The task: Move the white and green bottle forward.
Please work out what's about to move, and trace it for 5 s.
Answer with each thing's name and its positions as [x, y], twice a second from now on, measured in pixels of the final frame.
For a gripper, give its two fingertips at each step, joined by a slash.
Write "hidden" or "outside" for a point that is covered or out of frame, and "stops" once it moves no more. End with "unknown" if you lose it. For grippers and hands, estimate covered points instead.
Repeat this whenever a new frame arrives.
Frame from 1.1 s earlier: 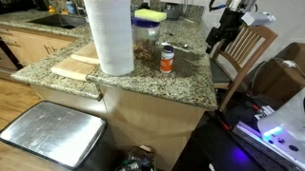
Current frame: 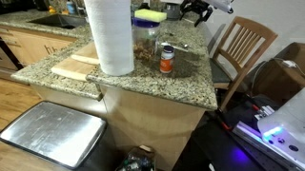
gripper: [195, 25]/[181, 19] [188, 28]/[175, 23] [172, 24]/[160, 17] [170, 24]/[158, 17] [162, 27]/[150, 22] [158, 29]/[146, 25] [156, 35]/[146, 33] [155, 33]/[149, 32] [158, 32]/[152, 31] [159, 27]/[152, 26] [166, 20]/[159, 18]

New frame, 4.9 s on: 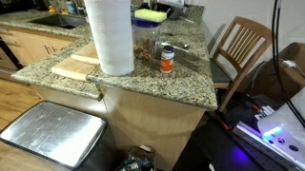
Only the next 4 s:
white and green bottle: hidden [178, 16] [188, 29] [197, 42] [189, 49] [178, 56] stops
gripper: [162, 21]/[156, 20] [182, 15]/[175, 14] [199, 30]/[192, 28] [201, 42]/[194, 41] [190, 48]/[184, 48] [179, 54]/[172, 54] [182, 53]/[172, 54] [183, 52]/[171, 54] [180, 53]/[168, 53]

